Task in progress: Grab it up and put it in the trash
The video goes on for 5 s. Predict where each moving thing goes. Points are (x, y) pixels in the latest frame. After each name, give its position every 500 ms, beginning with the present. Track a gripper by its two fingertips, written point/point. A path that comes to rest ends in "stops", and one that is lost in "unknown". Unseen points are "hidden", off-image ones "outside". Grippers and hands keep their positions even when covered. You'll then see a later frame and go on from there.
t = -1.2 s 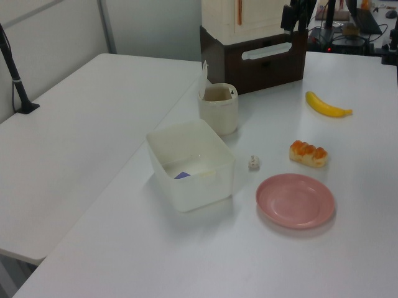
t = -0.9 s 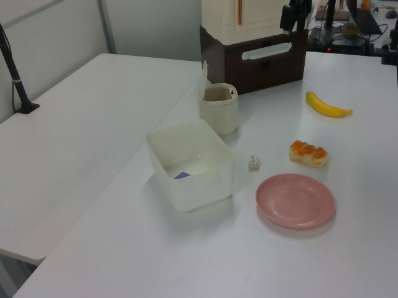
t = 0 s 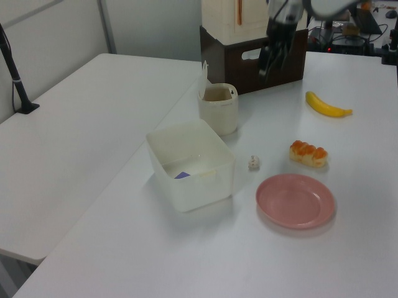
small crumpled white paper ball: (254, 163) (254, 163) (254, 163) (254, 163) (254, 163) (254, 162) (249, 151) (241, 124) (235, 84) (228, 77) (226, 70)
gripper: (278, 67)/(263, 79) (278, 115)/(262, 133) (267, 124)/(250, 140) (266, 148)/(251, 167) (262, 149)/(247, 169) (258, 153)/(248, 166) (250, 155)/(248, 157) (235, 115)/(234, 116) (235, 82)/(233, 83) (227, 74)/(225, 74) (228, 62)/(223, 63)

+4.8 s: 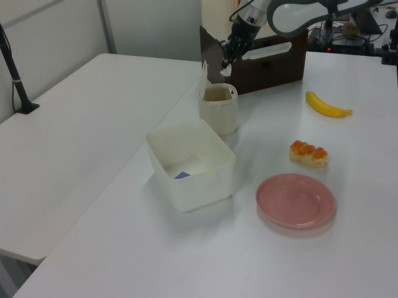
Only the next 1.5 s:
gripper: (227, 66)/(225, 67) (234, 59)/(218, 61) (263, 59)/(250, 72) (303, 21)/(290, 31)

